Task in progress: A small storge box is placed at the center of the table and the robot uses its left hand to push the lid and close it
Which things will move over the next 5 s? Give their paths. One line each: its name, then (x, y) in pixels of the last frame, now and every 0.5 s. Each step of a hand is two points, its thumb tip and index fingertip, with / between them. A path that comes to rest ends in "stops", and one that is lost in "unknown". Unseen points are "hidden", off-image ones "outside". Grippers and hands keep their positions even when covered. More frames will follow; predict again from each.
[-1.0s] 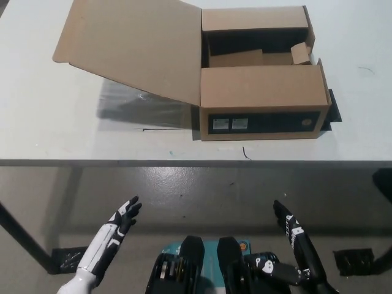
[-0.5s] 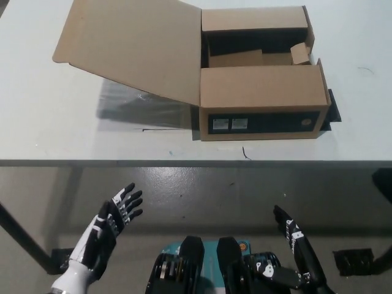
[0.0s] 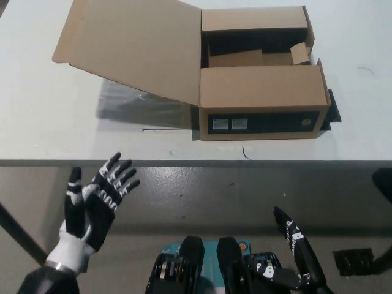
brown cardboard box with hinged lid: (201, 65) (201, 65) (201, 65) (201, 65) (201, 65) (201, 65) (257, 71) (262, 70) (265, 70) stops
left robot hand: (77, 168)/(119, 154) (46, 127)/(105, 113) (35, 114)/(102, 95) (32, 107)/(100, 88) (43, 104)/(107, 88) (57, 66)/(116, 56) (96, 0)/(159, 0) (169, 10)/(227, 14) (200, 37)/(252, 50) (160, 33)/(220, 39) (111, 91)/(182, 84)
right robot hand: (247, 264)/(276, 208) (247, 264)/(276, 208) (246, 260)/(275, 202) (246, 256)/(275, 198) (247, 254)/(275, 196) (246, 251)/(274, 194) (243, 244)/(273, 188) (241, 244)/(270, 187) (240, 244)/(267, 185) stops

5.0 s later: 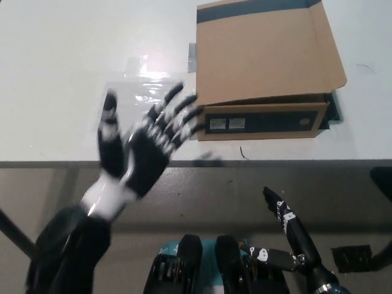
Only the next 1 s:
left robot hand: (111, 91)/(182, 84) (103, 162)/(146, 152) (114, 187)/(138, 175)

